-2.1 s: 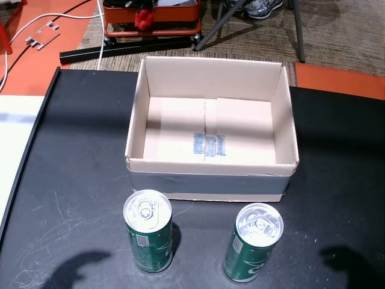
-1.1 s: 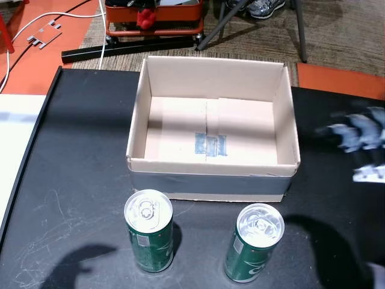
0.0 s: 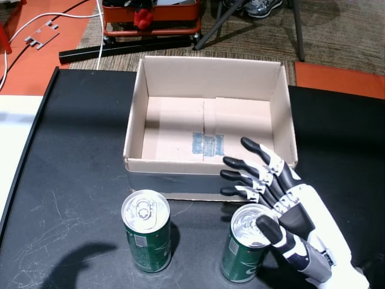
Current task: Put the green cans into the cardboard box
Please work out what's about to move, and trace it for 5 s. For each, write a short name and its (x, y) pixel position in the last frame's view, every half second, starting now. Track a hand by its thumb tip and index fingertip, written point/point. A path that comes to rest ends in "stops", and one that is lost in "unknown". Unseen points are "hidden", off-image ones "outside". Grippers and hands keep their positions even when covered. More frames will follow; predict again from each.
green soda can: (249, 244) (249, 244) (249, 244) (249, 244) (244, 246) (242, 247) (240, 248) stops
right robot hand: (259, 220)/(242, 140) (241, 239)/(238, 147) (238, 235)/(241, 149) (227, 243)/(235, 167) (215, 256)/(221, 181) (209, 260)/(214, 188) (207, 264)/(211, 194) (207, 268)/(208, 201) (206, 267)/(207, 209) (205, 264)/(206, 217) (204, 261)/(206, 225)

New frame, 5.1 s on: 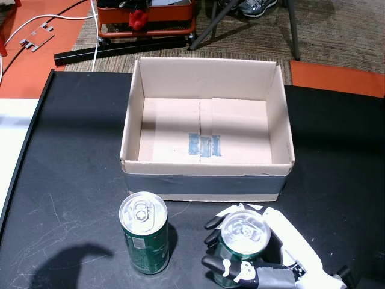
green soda can: (239, 250) (250, 249) (249, 246) (253, 204) (269, 111) (286, 19) (249, 23) (199, 52) (182, 71) (184, 113) (181, 142)
right robot hand: (203, 261)/(206, 226) (207, 258)/(218, 244) (206, 251)/(214, 241) (202, 208)/(212, 200) (206, 114)/(221, 109) (211, 19)/(230, 18) (180, 32)/(202, 14) (141, 72)/(165, 31) (131, 97)/(157, 48) (133, 104)/(152, 61) (137, 91)/(147, 45)

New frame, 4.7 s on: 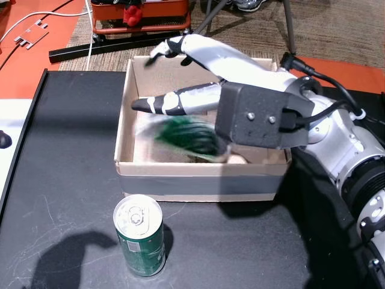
green soda can: (183, 138) (179, 144) (175, 151) (173, 151) (172, 150) stops
open cardboard box: (204, 129) (201, 130) (199, 131) (196, 131) (194, 131) stops
left robot hand: outside outside outside outside outside outside (17, 288)/(34, 129) (50, 288)/(60, 125) (123, 287)/(118, 122) (147, 288)/(167, 133) (161, 281)/(200, 130)
right robot hand: (132, 105)/(146, 64) (139, 82)/(147, 32) (146, 59)/(147, 0) (202, 113)/(190, 32) (263, 159)/(242, 62) (339, 180)/(330, 82) (384, 193)/(382, 93) outside outside outside outside

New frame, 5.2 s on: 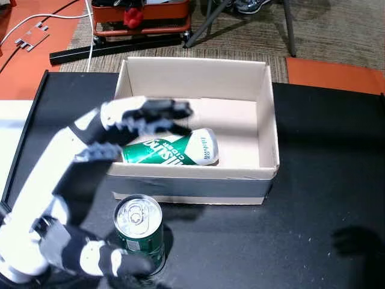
left robot hand: (151, 266)/(188, 107) (165, 244)/(188, 93) (177, 253)/(206, 104) (194, 261)/(220, 120) (202, 271)/(232, 136) (196, 266)/(227, 134) (189, 251)/(212, 125) (149, 233)/(159, 113) (142, 238)/(145, 120) (149, 241)/(151, 125) (160, 236)/(163, 125)

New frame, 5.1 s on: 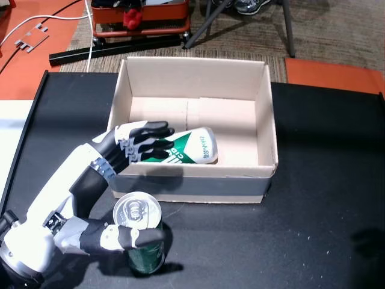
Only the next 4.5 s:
green soda can: (140, 234) (140, 234) (143, 235) (149, 238) (155, 241) (161, 246) (169, 252) (174, 257) (173, 255) (171, 254)
left robot hand: (162, 235)/(166, 125) (164, 240)/(166, 138) (170, 247)/(172, 151) (181, 259)/(183, 165) (186, 265)/(188, 173) (192, 273)/(196, 185) (200, 281)/(207, 199) (207, 287)/(214, 215) (212, 284)/(210, 234) (217, 281)/(205, 253)

